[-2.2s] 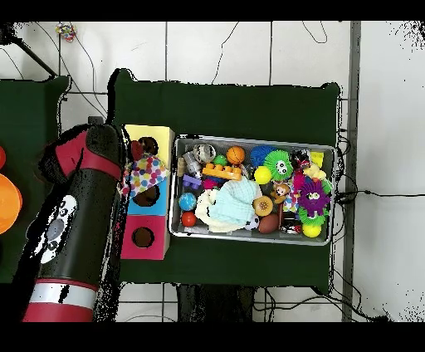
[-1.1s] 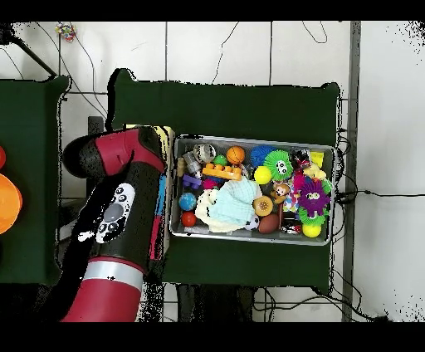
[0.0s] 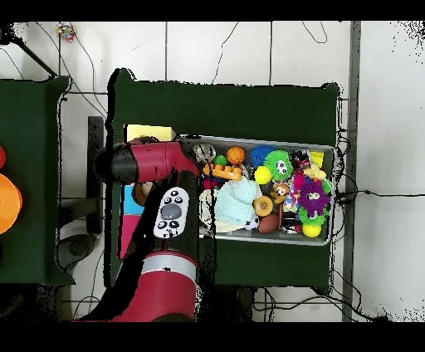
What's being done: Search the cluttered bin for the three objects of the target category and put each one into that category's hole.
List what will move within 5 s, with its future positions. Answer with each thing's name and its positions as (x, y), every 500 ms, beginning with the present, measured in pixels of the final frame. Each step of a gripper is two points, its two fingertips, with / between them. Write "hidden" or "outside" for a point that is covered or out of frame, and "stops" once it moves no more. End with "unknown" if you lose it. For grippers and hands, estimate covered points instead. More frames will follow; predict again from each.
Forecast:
gripper: (162, 143)/(162, 143) (161, 143)/(161, 143) (161, 143)/(161, 143) (159, 147)/(159, 147) (154, 152)/(154, 152) (154, 151)/(154, 151) (156, 152)/(156, 152) (156, 154)/(156, 154) (156, 154)/(156, 154) (156, 153)/(156, 153) (155, 148)/(158, 148)

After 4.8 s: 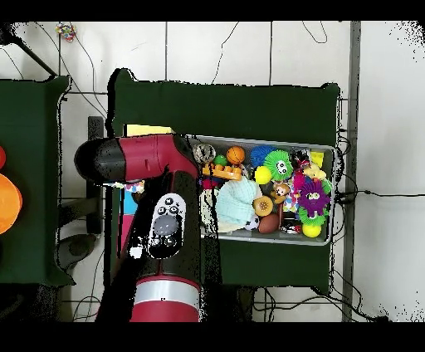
gripper: (157, 150)/(157, 150) (149, 142)/(163, 143) (149, 135)/(163, 137) (155, 131)/(169, 133) (157, 128)/(171, 129) (155, 119)/(169, 120) (151, 107)/(166, 108) (150, 106)/(165, 106) (144, 104)/(159, 104) (139, 93)/(154, 94) (133, 92)/(148, 92)

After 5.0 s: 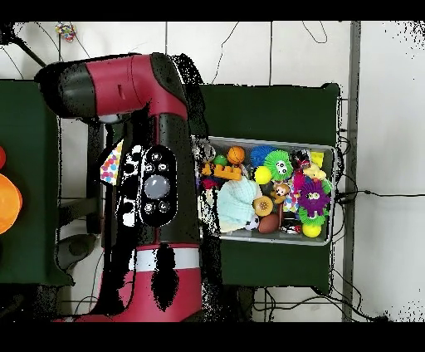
gripper: (133, 92)/(148, 92) (125, 92)/(141, 93) (126, 89)/(142, 91) (145, 93)/(161, 96) (169, 89)/(186, 94) (179, 87)/(197, 91) (177, 89)/(194, 93) (171, 92)/(188, 95) (173, 95)/(189, 98) (176, 97)/(192, 99) (176, 99)/(193, 101)

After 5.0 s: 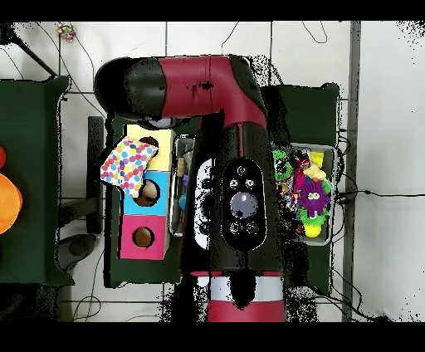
gripper: (176, 99)/(193, 101) (176, 98)/(193, 100) (177, 95)/(193, 97) (176, 96)/(193, 98) (176, 97)/(192, 99) (171, 97)/(187, 98) (167, 100)/(183, 101) (168, 101)/(184, 102) (171, 99)/(186, 99) (174, 91)/(189, 90) (167, 95)/(182, 93)

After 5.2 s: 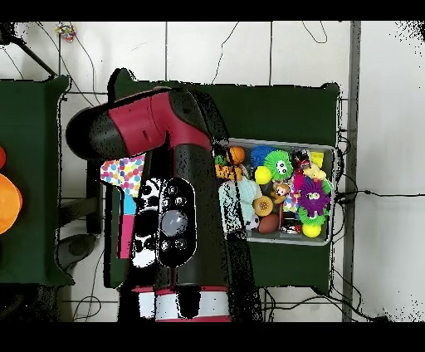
gripper: (163, 102)/(178, 100) (162, 115)/(176, 114) (166, 114)/(181, 113) (169, 113)/(183, 112) (170, 117)/(183, 114) (167, 120)/(180, 116) (161, 123)/(174, 122) (157, 132)/(171, 131) (154, 137)/(167, 136) (142, 143)/(155, 141) (147, 157)/(160, 155)

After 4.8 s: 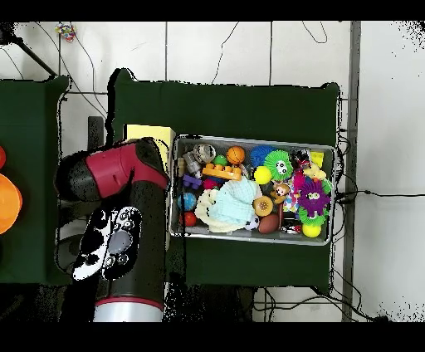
gripper: (142, 152)/(155, 151) (155, 157)/(168, 156) (160, 156)/(173, 155) (157, 150)/(170, 149) (153, 145)/(164, 142) (153, 143)/(164, 142) (155, 139)/(167, 138) (154, 133)/(168, 134) (138, 131)/(155, 133) (135, 117)/(151, 119) (143, 117)/(159, 118)

